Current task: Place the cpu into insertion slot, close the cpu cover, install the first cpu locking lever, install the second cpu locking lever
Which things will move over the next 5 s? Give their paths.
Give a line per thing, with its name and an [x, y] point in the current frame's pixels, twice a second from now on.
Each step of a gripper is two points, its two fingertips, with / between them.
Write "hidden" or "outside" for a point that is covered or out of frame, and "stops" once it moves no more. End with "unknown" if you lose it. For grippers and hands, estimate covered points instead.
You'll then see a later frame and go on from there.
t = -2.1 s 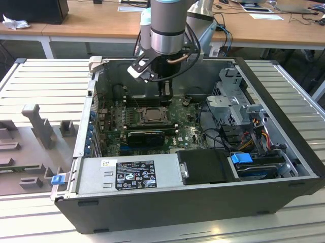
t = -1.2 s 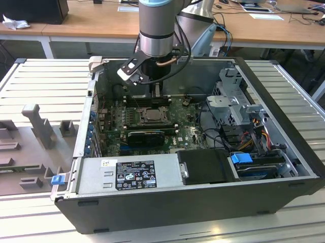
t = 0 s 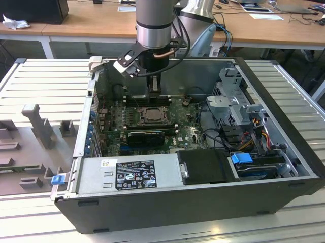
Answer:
gripper: [153, 103]/[153, 103] [153, 102]/[153, 102] [153, 102]/[153, 102] [153, 101]/[153, 101] [153, 100]/[153, 100] [153, 98]/[153, 98] [154, 96]/[154, 96] [154, 95]/[154, 95] [154, 94]/[154, 94] [154, 93]/[154, 92] [154, 91]/[154, 91]

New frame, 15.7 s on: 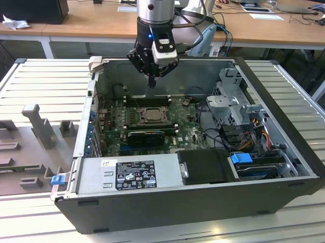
gripper: [152, 87]/[152, 87] [152, 87]/[152, 87] [152, 87]/[152, 87] [152, 87]/[152, 87] [152, 87]/[152, 87] [152, 87]/[152, 87] [152, 87]/[151, 87] [151, 87]/[151, 87] [149, 88]/[149, 88] [148, 90]/[148, 90] [139, 91]/[139, 91]

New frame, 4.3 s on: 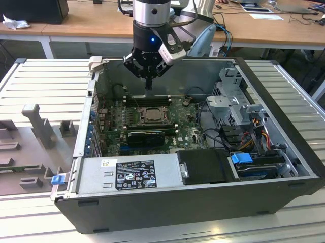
metal CPU locking lever: [137, 103] [137, 103] [137, 103] [137, 103] [137, 103] [137, 103] [138, 103] [141, 103] [143, 103] [146, 103] [149, 103]
gripper: [149, 89]/[148, 89] [143, 91]/[142, 91] [133, 92]/[133, 93] [126, 96]/[126, 96] [127, 96]/[126, 96] [127, 96]/[127, 96] [132, 96]/[131, 96] [137, 96]/[137, 96] [140, 96]/[139, 96] stops

